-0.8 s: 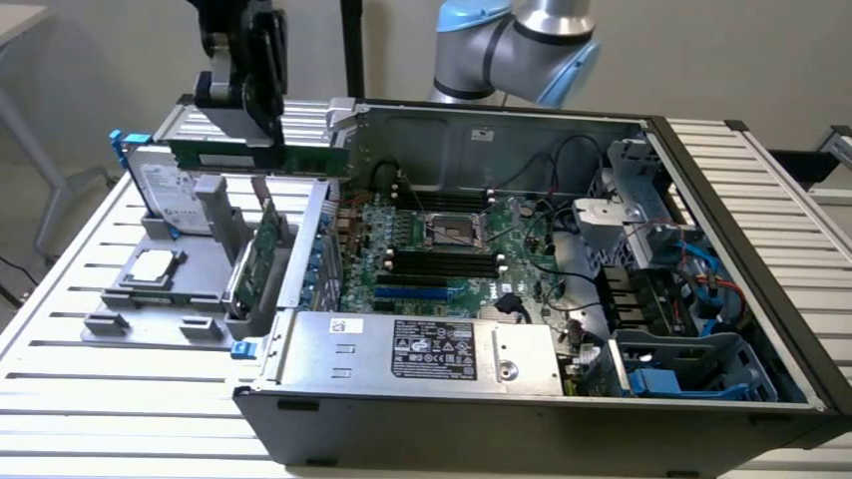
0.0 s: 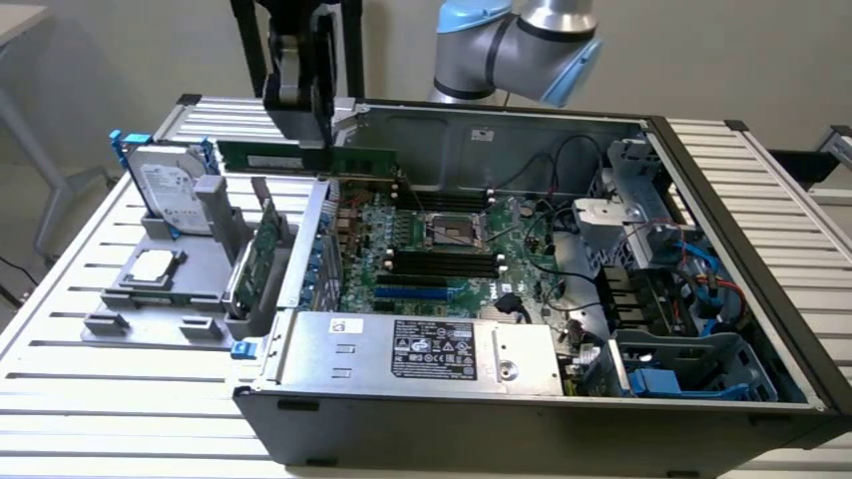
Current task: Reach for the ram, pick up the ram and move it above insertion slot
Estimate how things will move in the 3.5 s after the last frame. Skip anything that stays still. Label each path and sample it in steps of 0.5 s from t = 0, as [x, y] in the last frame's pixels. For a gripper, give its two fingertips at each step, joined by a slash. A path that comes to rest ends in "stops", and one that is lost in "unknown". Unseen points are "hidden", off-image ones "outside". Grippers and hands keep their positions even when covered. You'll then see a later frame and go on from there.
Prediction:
green RAM stick: [307, 161] [337, 163] [367, 166] [396, 167] [416, 165] [431, 162] [446, 158] [455, 156]
gripper: [334, 163]/[334, 166] [363, 164]/[363, 167] [392, 168]/[392, 171] [420, 171]/[420, 174] [444, 172]/[445, 175] [461, 169]/[461, 171] [468, 162]/[469, 165] [474, 159]/[475, 161]

